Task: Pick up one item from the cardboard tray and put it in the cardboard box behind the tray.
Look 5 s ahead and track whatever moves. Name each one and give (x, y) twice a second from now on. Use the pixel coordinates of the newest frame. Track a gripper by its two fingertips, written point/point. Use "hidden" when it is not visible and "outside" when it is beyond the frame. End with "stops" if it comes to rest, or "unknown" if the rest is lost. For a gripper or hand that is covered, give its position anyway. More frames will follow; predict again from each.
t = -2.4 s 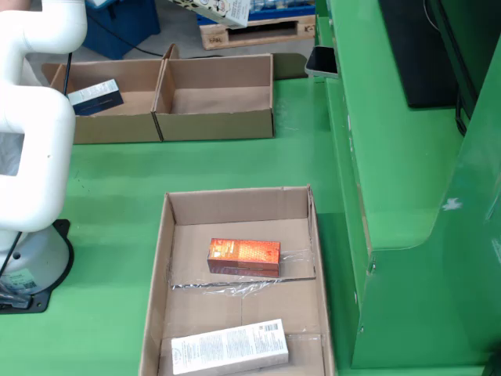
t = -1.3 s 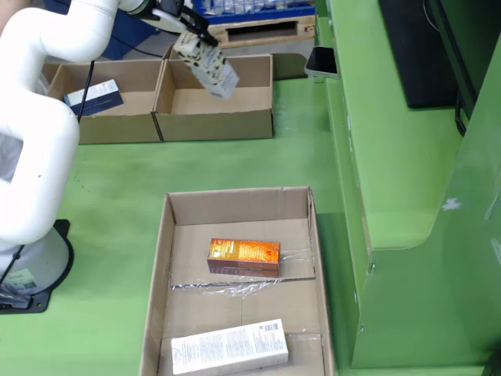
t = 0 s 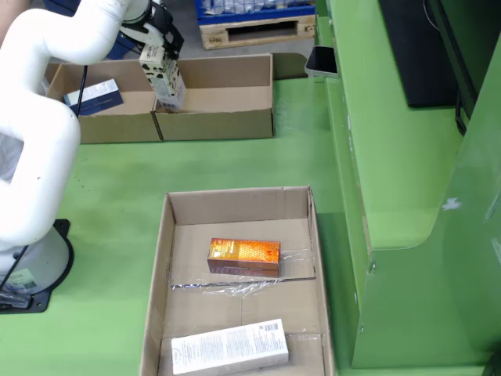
cow-patterned carton: (163, 77) (163, 77) (163, 77) (163, 77) (163, 77) (163, 77) (163, 77) (163, 77) (168, 81) (173, 87) (179, 92)
robot's right gripper: (138, 48)/(160, 56) (138, 48)/(160, 56) (138, 48)/(160, 56) (138, 48)/(160, 56) (138, 48)/(160, 56) (138, 48)/(160, 56) (138, 48)/(160, 56) (131, 44)/(166, 57) (113, 36)/(165, 55) stops

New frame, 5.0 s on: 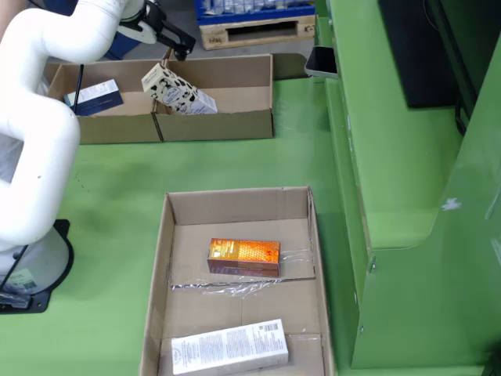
robot's right gripper: (110, 33)/(168, 55) (110, 33)/(168, 55) (111, 33)/(169, 54) (117, 26)/(176, 45) (107, 7)/(167, 24) (93, 9)/(153, 13) outside outside outside outside outside

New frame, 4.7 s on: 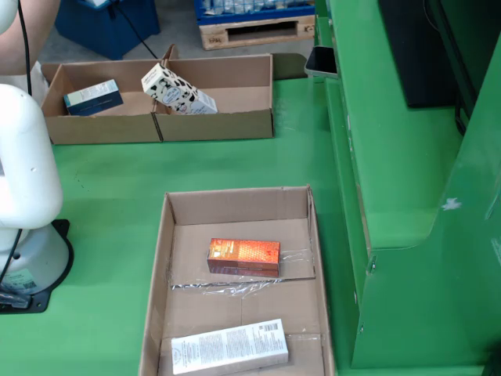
robot's right gripper: outside (123, 14)/(171, 4) (137, 50)/(186, 44) (146, 92)/(197, 97) (150, 77)/(203, 94) (157, 71)/(206, 95) (171, 80)/(216, 106) (182, 110)/(213, 149) (179, 173)/(190, 236) (153, 220)/(132, 305) (151, 223)/(128, 309)

